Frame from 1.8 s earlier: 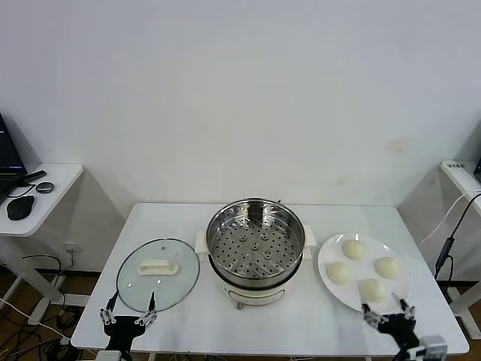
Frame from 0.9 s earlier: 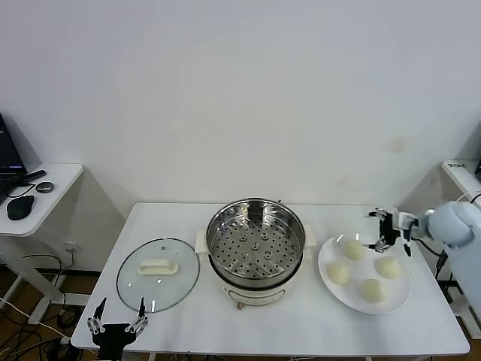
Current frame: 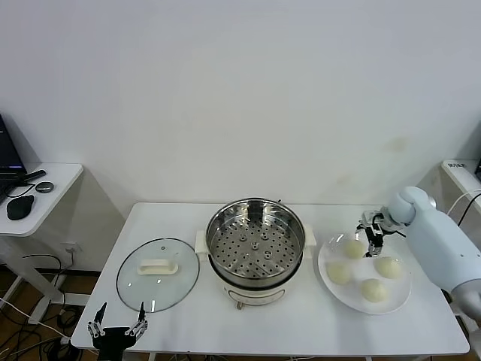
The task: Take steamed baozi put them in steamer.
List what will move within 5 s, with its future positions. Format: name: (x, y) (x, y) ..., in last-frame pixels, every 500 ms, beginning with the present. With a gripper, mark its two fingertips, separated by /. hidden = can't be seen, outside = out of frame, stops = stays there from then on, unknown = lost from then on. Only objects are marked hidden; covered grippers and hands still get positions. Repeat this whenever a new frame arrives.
white baozi: (354, 250) (354, 250) (354, 249) (351, 240) (328, 206) (269, 188) (253, 212) (251, 219) (250, 222) stops
robot's right gripper: (354, 234)/(361, 257) (351, 237)/(358, 260) (351, 240)/(356, 259) (352, 233)/(356, 246) (306, 187)/(312, 200) (248, 195)/(263, 204) (245, 215)/(260, 219) (242, 221)/(257, 224) (235, 217)/(261, 224) (253, 168)/(273, 189) (329, 209)/(338, 235)

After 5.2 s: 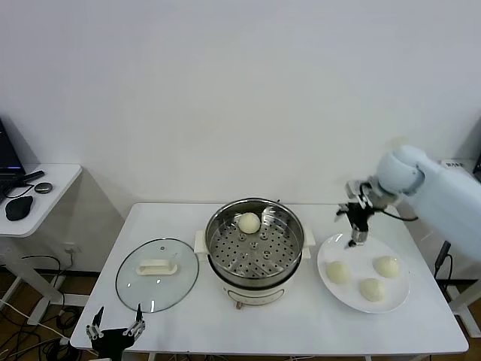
white baozi: (338, 272) (338, 272) (338, 272) (338, 272) (338, 272) (341, 265) (334, 229) (296, 234) (258, 239) (227, 242) (226, 244)
robot's left gripper: (103, 307)/(139, 304) (102, 309)/(138, 306) (104, 310)/(139, 307) (104, 310)/(139, 308) (105, 311)/(140, 308) (106, 310)/(141, 307) (109, 303)/(144, 301) (108, 293)/(144, 290) (111, 289)/(147, 287) stops
robot's right gripper: (340, 233)/(348, 259) (342, 252)/(349, 278) (337, 258)/(342, 283) (335, 260)/(340, 284) (337, 263)/(341, 284) (343, 257)/(345, 272) (326, 217)/(329, 232) (269, 207)/(271, 222) (235, 227)/(237, 241) (226, 240)/(229, 255) (229, 229)/(233, 253)

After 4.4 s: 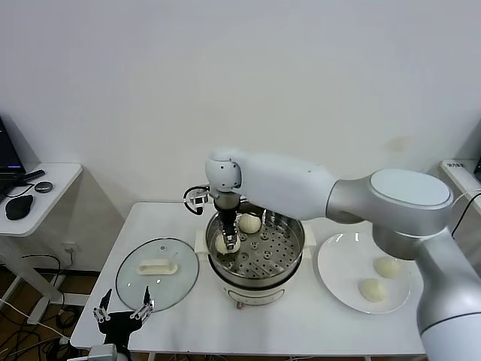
white baozi: (372, 290) (372, 290) (372, 290) (372, 290) (372, 290) (372, 290) (372, 290) (373, 290) (367, 271) (329, 223) (280, 212)
robot's left gripper: (111, 289)/(147, 286) (112, 288)/(148, 285) (106, 289)/(143, 286) (107, 299)/(143, 297) (109, 308)/(145, 305) (111, 310)/(146, 307) (112, 311)/(147, 308) (113, 311)/(148, 308) (115, 307)/(149, 305) (112, 301)/(147, 298) (113, 296)/(149, 293)
robot's right gripper: (227, 239)/(230, 254) (225, 232)/(229, 256) (272, 205)/(275, 231) (356, 230)/(365, 257) (379, 264)/(391, 291) (373, 274)/(385, 300) (368, 276)/(379, 302) (369, 281)/(378, 301) (368, 271)/(372, 283) (323, 209)/(328, 220) (265, 206)/(277, 215)

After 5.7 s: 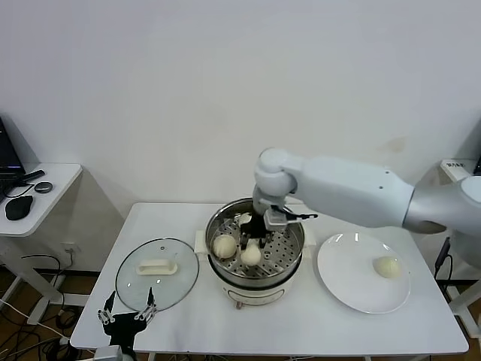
white baozi: (251, 254) (248, 264) stops
white baozi: (388, 267) (388, 267) (388, 267) (388, 267) (388, 267) (388, 267) (388, 267) (388, 267) (388, 267) (382, 255) (377, 242)
robot's right gripper: (242, 258)/(256, 257) (242, 269)/(257, 267) (240, 255)/(270, 253) (269, 204)/(295, 222) (354, 210)/(364, 236) (390, 240)/(399, 265) (389, 250)/(397, 275) (383, 253)/(390, 278) (381, 254)/(389, 278) (381, 257)/(388, 280) (386, 257)/(389, 271)

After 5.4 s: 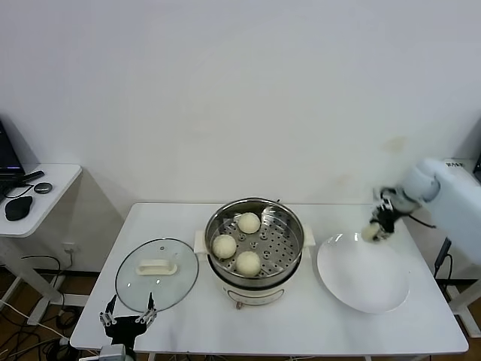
white baozi: (373, 232) (323, 223) (290, 220) (283, 229) (279, 234) stops
robot's left gripper: (116, 295)/(151, 293) (112, 292)/(148, 291) (112, 290)/(149, 288) (113, 290)/(148, 288) (113, 289)/(149, 288) (107, 292)/(144, 289) (98, 292)/(137, 288) (91, 262)/(128, 266) (138, 247)/(147, 262) (144, 256)/(148, 272) (147, 254)/(152, 270)
robot's right gripper: (367, 227)/(369, 241) (311, 203)/(313, 217) (283, 218)/(285, 233) (275, 228)/(276, 242) (276, 220)/(278, 244) (278, 192)/(274, 217) (324, 152)/(303, 171) (380, 197)/(353, 198) (394, 235)/(367, 230) (397, 248)/(370, 241) (400, 253)/(373, 246)

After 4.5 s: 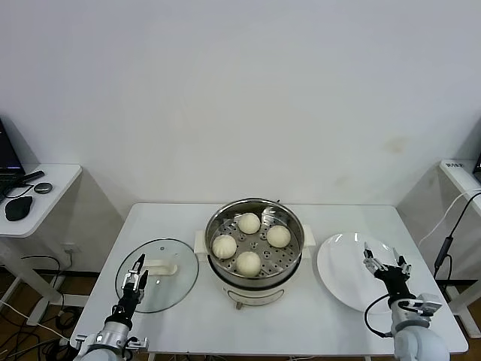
glass lid with cream handle: (157, 275) (157, 275) (157, 275) (157, 273) (155, 270) (150, 267) (134, 256) (141, 241) (199, 233) (247, 229) (260, 232)
robot's left gripper: (144, 256)/(148, 272) (147, 254)/(152, 270) (146, 246)/(151, 262) (148, 238)/(152, 254) (148, 237)/(151, 248) (143, 241)/(144, 244) (122, 229)/(123, 232) (120, 212)/(121, 215) (175, 201)/(177, 204) (238, 195)/(238, 198) (250, 200)/(250, 202)
robot's right gripper: (397, 248)/(370, 241) (400, 253)/(373, 246) (400, 255)/(373, 248) (399, 258)/(373, 250) (399, 260)/(372, 253) (397, 260)/(370, 253) (393, 260)/(367, 253) (389, 263)/(362, 257) (390, 268)/(364, 261) stops

